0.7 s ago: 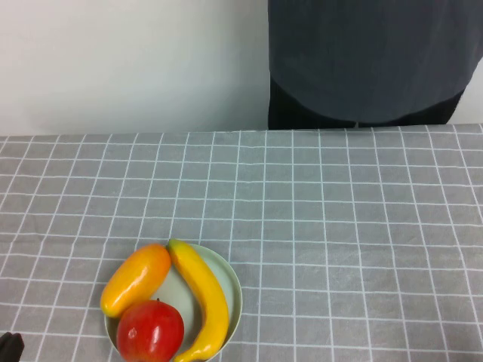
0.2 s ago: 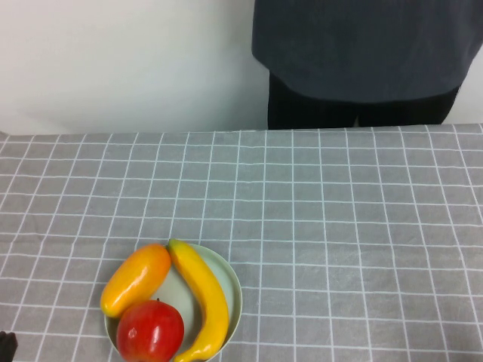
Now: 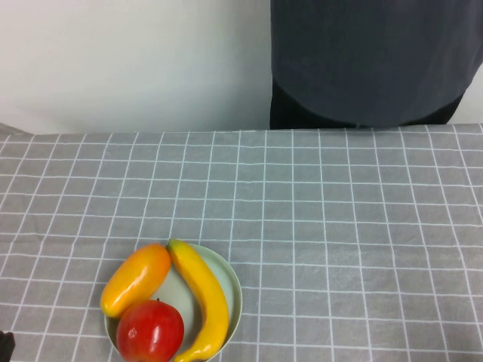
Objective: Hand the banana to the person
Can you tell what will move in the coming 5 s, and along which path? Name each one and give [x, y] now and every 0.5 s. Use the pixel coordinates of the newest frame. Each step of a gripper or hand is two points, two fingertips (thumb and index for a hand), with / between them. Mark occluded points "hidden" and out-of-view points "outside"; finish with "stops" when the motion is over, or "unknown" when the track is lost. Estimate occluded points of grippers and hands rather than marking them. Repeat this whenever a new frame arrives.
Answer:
yellow banana: [208, 299] [208, 299] [208, 299] [208, 299] [208, 299] [208, 299] [208, 299] [207, 299] [214, 291] [242, 255] [271, 220]
orange mango: [136, 280] [136, 280] [136, 280] [136, 280] [136, 280] [136, 280] [136, 280] [136, 280] [137, 281] [140, 284] [144, 287]
robot's left gripper: outside outside outside [45, 339]/[45, 339] [127, 307]/[127, 307] [215, 323]/[224, 326] [201, 323]/[243, 326] [198, 327]/[238, 328] [199, 332]/[234, 332] [211, 315]/[232, 315] [277, 262]/[302, 273]

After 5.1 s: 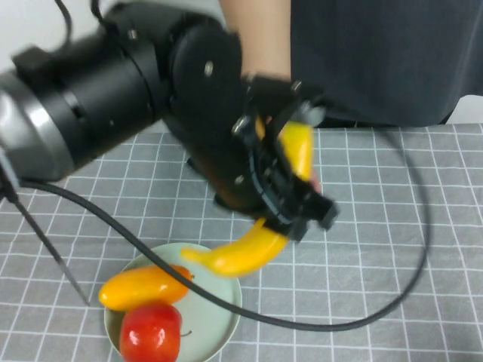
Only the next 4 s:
yellow banana: [275, 215] [289, 145] [283, 141] [277, 136] [274, 130] [278, 126] [278, 123] [274, 119] [270, 115]
red apple: [150, 334] [147, 333] [140, 328] stops
person's hand: [208, 173]/[270, 225] [198, 189]/[270, 241] [193, 186]/[248, 182] [189, 180]/[243, 174] [187, 174]/[242, 162] [191, 172]/[247, 155] [191, 169]/[247, 153] [188, 164]/[243, 149] [185, 159]/[239, 146]
robot's left gripper: [293, 246]/[319, 259] [308, 175]/[327, 194] [297, 179]/[312, 198] [275, 126]/[317, 177] [139, 222]/[143, 226] [86, 300]/[87, 300] [54, 250]/[55, 251] outside outside

